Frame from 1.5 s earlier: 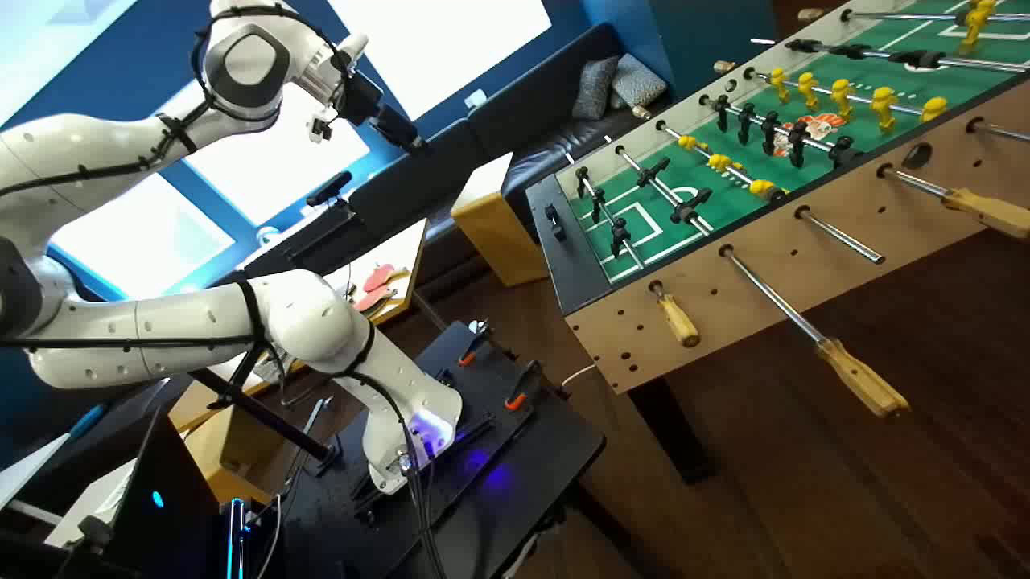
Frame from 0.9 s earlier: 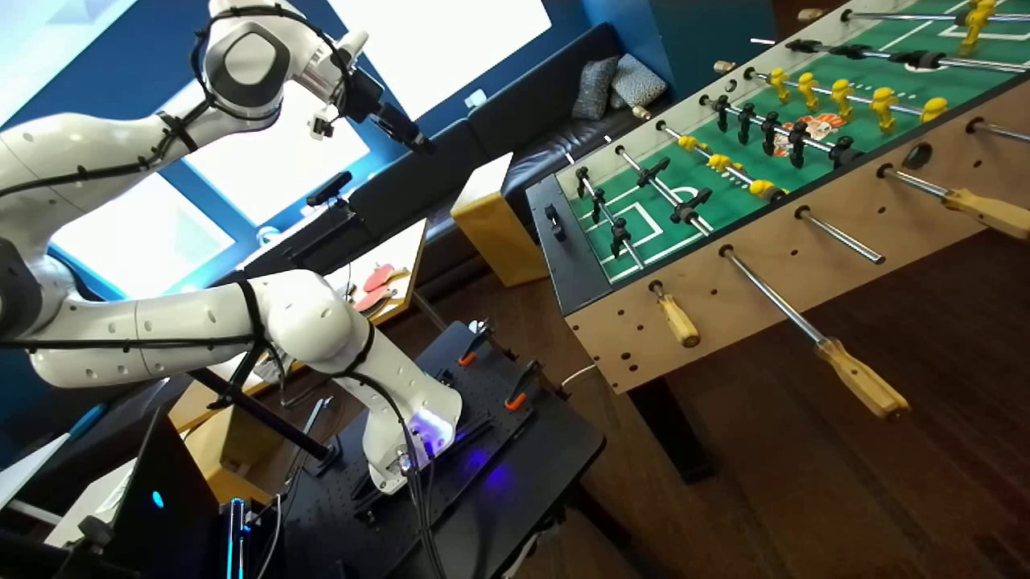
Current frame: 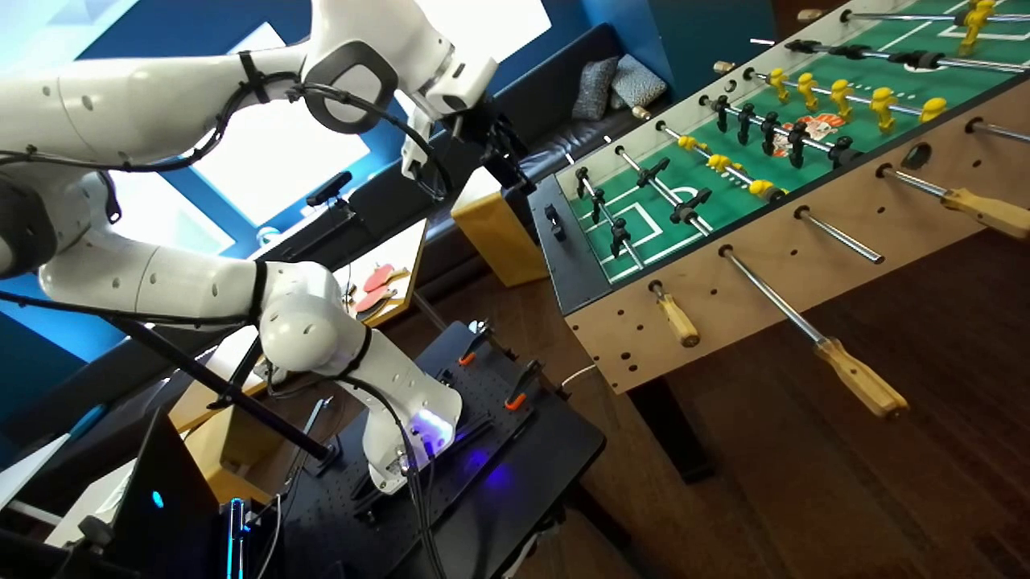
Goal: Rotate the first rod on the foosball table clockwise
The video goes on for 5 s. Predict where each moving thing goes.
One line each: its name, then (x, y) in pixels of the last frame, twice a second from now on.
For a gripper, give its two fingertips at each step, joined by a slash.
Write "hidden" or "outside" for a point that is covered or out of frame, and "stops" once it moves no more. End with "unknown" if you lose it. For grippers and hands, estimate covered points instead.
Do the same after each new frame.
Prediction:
gripper: (531, 186)/(524, 153) (546, 202)/(541, 167) (549, 216)/(544, 172) (570, 250)/(571, 197) (590, 269)/(596, 216) (602, 281)/(602, 228) (629, 335)/(632, 282) (639, 335)/(635, 283) (665, 357)/(649, 312) (687, 371)/(673, 328) (684, 371)/(672, 330)

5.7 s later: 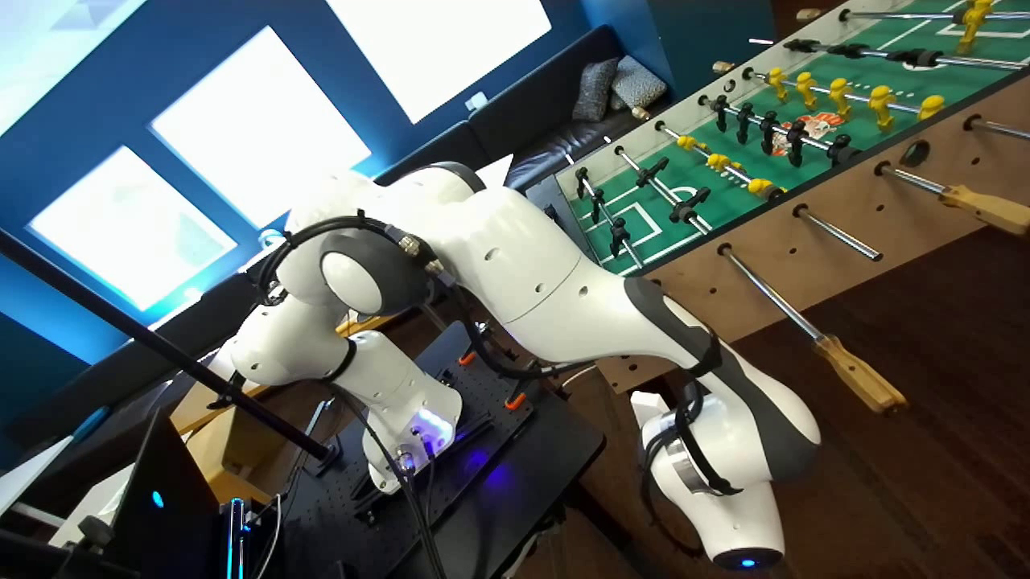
gripper: (698, 366)/(689, 329) (697, 359)/(689, 323) (695, 349)/(686, 314) (690, 336)/(683, 312) (688, 332)/(684, 316) (686, 333)/(685, 316) (683, 335)/(688, 318) (682, 336)/(690, 319) (681, 336)/(690, 319) stops

